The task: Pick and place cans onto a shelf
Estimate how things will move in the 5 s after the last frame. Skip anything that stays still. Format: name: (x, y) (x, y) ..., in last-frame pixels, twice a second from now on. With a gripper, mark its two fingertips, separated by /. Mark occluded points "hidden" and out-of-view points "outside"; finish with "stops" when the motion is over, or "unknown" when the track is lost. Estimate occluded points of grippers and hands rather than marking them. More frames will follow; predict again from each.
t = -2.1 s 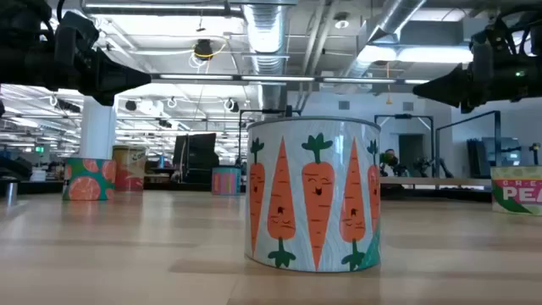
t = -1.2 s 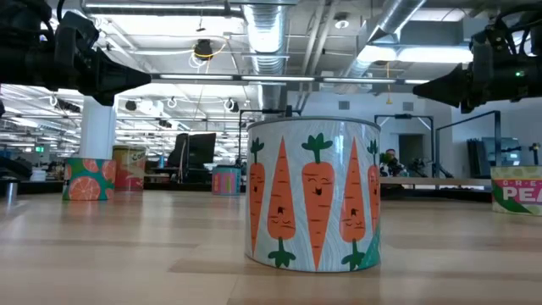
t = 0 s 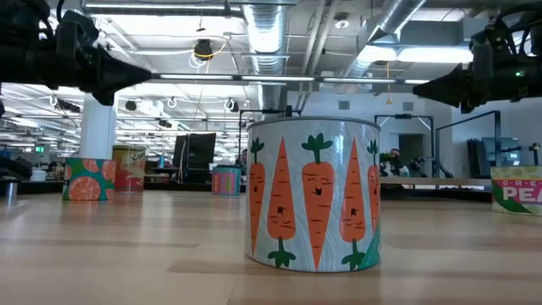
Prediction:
robot's left gripper: (151, 70)/(151, 70) (149, 46)/(149, 46) (150, 71)/(150, 71) (150, 81)/(150, 81) (151, 84)/(151, 84) stops
robot's right gripper: (412, 95)/(412, 96) (412, 92)/(412, 93) (420, 39)/(420, 39) (378, 17)/(378, 17) (383, 45)/(383, 45) (517, 44)/(517, 44) outside outside outside outside outside

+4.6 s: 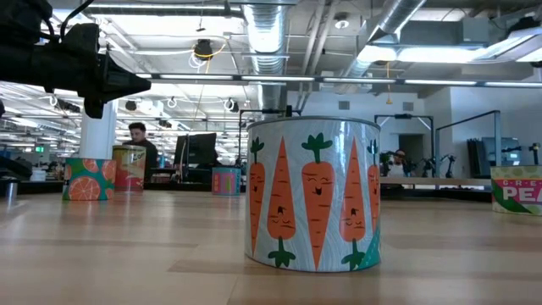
red and yellow corn can: hidden hidden hidden (486, 106) (382, 104) (387, 127) (403, 143) (409, 148) (414, 153) stops
robot's right gripper: outside outside outside (467, 48)/(467, 48) (372, 74)/(372, 74) (394, 111)/(394, 111) (408, 131)/(408, 131) (409, 133)/(409, 133) (410, 133)/(410, 133) (409, 134)/(409, 134) (409, 138)/(409, 138)

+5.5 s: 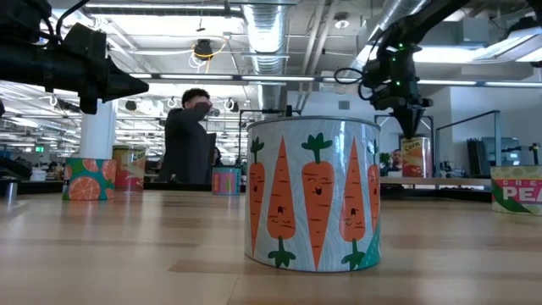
green can with orange slices: (89, 179) (89, 179) (89, 179) (89, 179) (89, 179) (89, 179) (89, 179) (90, 179) (116, 164) (160, 155) (252, 153)
robot's left gripper: (148, 88)/(148, 88) (148, 88)/(148, 88) (149, 87)/(149, 87) (149, 87)/(149, 87) (154, 71)/(154, 71) (155, 94)/(156, 90) (108, 116)/(111, 111) (96, 157)/(99, 158) (113, 154)/(113, 154) (164, 129)/(164, 129) (244, 135)/(244, 135)
robot's right gripper: (412, 138)/(416, 138) (398, 108)/(401, 109) (349, 61)/(349, 61) (317, 27)/(317, 29) (320, 19)/(320, 19) (321, 23)/(321, 24) (324, 30)/(324, 31) (324, 32)/(324, 32) (324, 31)/(324, 32) (323, 29)/(323, 30) (350, 5)/(350, 6)

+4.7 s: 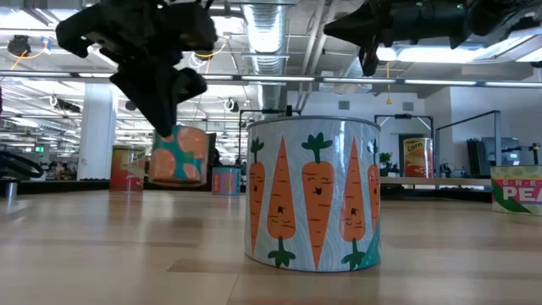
green can with orange slices: (179, 157) (301, 154) (409, 189) (393, 189) (378, 189) (372, 189) (372, 189) (372, 189) (360, 139) (366, 138) (378, 153)
robot's left gripper: (174, 138)/(174, 138) (325, 132)/(325, 132) (413, 166)/(416, 166) (349, 92)/(356, 90) (314, 55)/(314, 55) (235, 57)/(235, 57) (183, 56)/(183, 56) (169, 54)/(169, 54) (169, 56)/(169, 56) (170, 61)/(170, 61) (169, 65)/(169, 65)
robot's right gripper: (326, 27)/(326, 28) outside outside (382, 4)/(381, 6) (396, 34)/(395, 34) (403, 86)/(402, 88) (403, 113)/(388, 121) (394, 174)/(377, 173) (358, 122)/(357, 122) (365, 114)/(365, 114) (380, 153)/(380, 153)

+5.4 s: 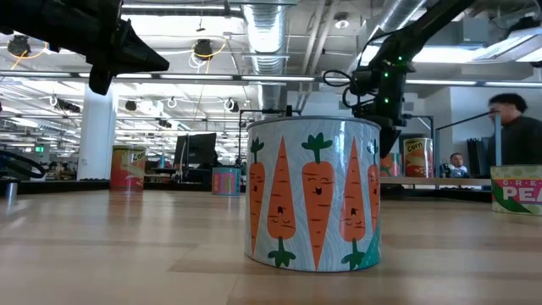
robot's left gripper: (168, 65)/(168, 65) (168, 66)/(168, 65) (170, 65)/(170, 65) (183, 55)/(183, 55) (185, 65)/(185, 65) (188, 68)/(188, 68) (235, 72)/(235, 72) (279, 115)/(276, 113) (276, 120)/(274, 119) (283, 134)/(281, 135) (303, 80)/(303, 80)
robot's right gripper: (382, 156)/(383, 156) (380, 156)/(380, 156) (379, 144)/(382, 143) (346, 84)/(346, 85) (334, 56)/(334, 57) (344, 49)/(344, 50) (349, 58)/(349, 59) (352, 59)/(352, 60) (350, 67)/(350, 68) (349, 65)/(348, 66) (354, 50)/(354, 51)

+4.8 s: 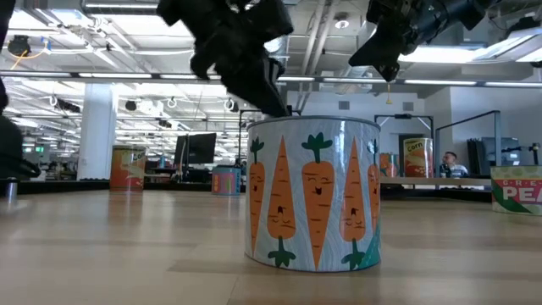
yellowish can with silver ends: hidden hidden (358, 107) (374, 163) (387, 182) (379, 182) (379, 182) (385, 183) (379, 182) (368, 173) (360, 128)
robot's left gripper: (288, 116)/(288, 116) (318, 54)/(318, 54) (355, 67)/(355, 67) (350, 100)/(350, 100) (346, 28)/(346, 28) (316, 6)/(316, 6) (237, 19)/(237, 19) (196, 23)/(196, 23) (180, 23)/(180, 23) stops
robot's right gripper: (349, 61)/(349, 63) (370, 30)/(370, 31) (377, 33)/(377, 33) (378, 35)/(378, 35) (382, 45)/(382, 46) (375, 66)/(377, 70) (362, 111)/(385, 131) (350, 156)/(395, 174) (339, 184)/(385, 193) (334, 180)/(369, 188) (341, 120)/(369, 123)

